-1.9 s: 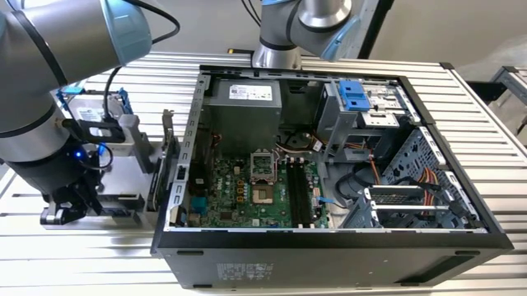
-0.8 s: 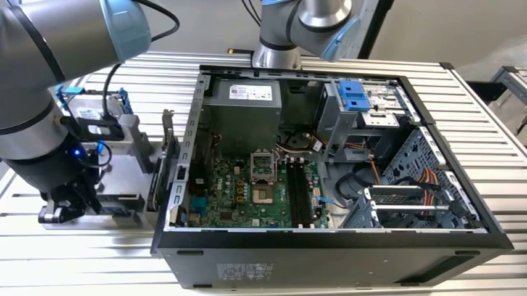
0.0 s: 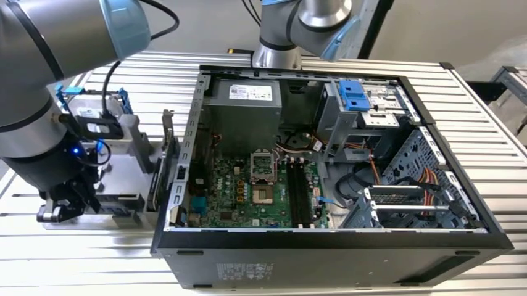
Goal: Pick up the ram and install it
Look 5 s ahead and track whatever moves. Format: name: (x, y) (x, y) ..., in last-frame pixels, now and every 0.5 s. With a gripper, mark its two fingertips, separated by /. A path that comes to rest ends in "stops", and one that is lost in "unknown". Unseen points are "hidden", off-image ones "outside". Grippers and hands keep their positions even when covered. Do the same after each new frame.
RAM stick: (86, 210) (86, 209) (85, 208) (84, 208) (83, 207) (82, 206) (81, 205) (80, 204) stops
black robot gripper: (86, 209)/(87, 205) (85, 208)/(87, 204) (84, 208)/(86, 203) (84, 207)/(85, 203) (83, 206)/(85, 202) (82, 205)/(84, 201) (81, 204)/(83, 200) (80, 203)/(82, 199) stops

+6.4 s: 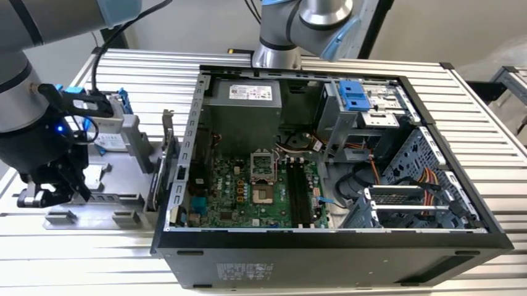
RAM stick: (74, 198) (73, 197) (72, 197) (71, 196) (70, 194) (70, 193) (69, 192) (68, 191) stops
black robot gripper: (76, 198)/(77, 194) (75, 197)/(76, 193) (74, 196)/(75, 192) (73, 195)/(74, 191) (72, 194)/(74, 190) (71, 193)/(73, 188) (70, 191)/(72, 187) (70, 190)/(71, 186) (69, 189)/(70, 185) stops

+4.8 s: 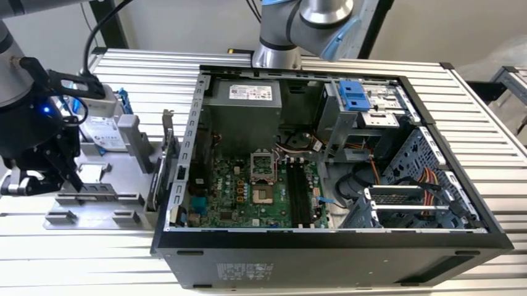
RAM stick: (66, 188) (65, 187) (64, 186) (64, 185) (63, 184) (62, 184) (61, 183) (60, 182) (59, 180) stops
black robot gripper: (67, 187)/(68, 183) (66, 186)/(67, 182) (65, 185)/(67, 181) (65, 185)/(66, 180) (63, 183)/(65, 179) (63, 183)/(65, 179) (62, 182)/(64, 178) (61, 181)/(63, 177) (60, 180)/(62, 176) stops

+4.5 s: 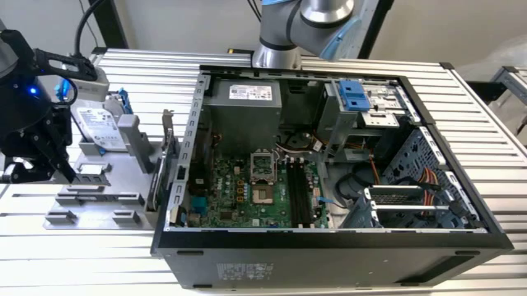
RAM stick: (58, 179) (57, 178) (56, 177) (55, 176) (54, 175) (53, 174) (53, 173) (52, 172) (51, 171) stops
black robot gripper: (59, 178)/(61, 174) (58, 177)/(60, 173) (57, 176)/(59, 172) (56, 175)/(58, 171) (55, 174)/(57, 170) (54, 173)/(56, 169) (53, 172)/(55, 168) (53, 171)/(54, 167) (52, 170)/(53, 166) stops

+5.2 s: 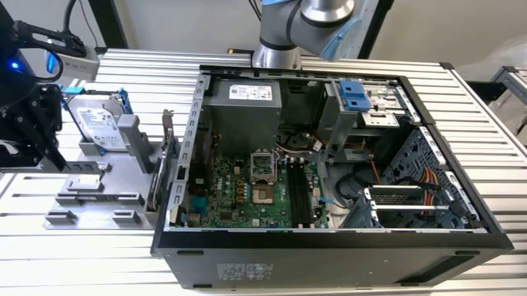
RAM stick: (49, 168) (48, 167) (47, 166) (46, 165) (45, 163) (44, 162) (43, 161) (43, 160) (42, 159) stops
black robot gripper: (49, 167)/(51, 163) (48, 166)/(50, 162) (47, 165)/(49, 161) (47, 164)/(48, 160) (46, 163)/(47, 159) (45, 162)/(46, 157) (44, 160)/(46, 156) (44, 159)/(45, 155) (43, 158)/(45, 154) stops

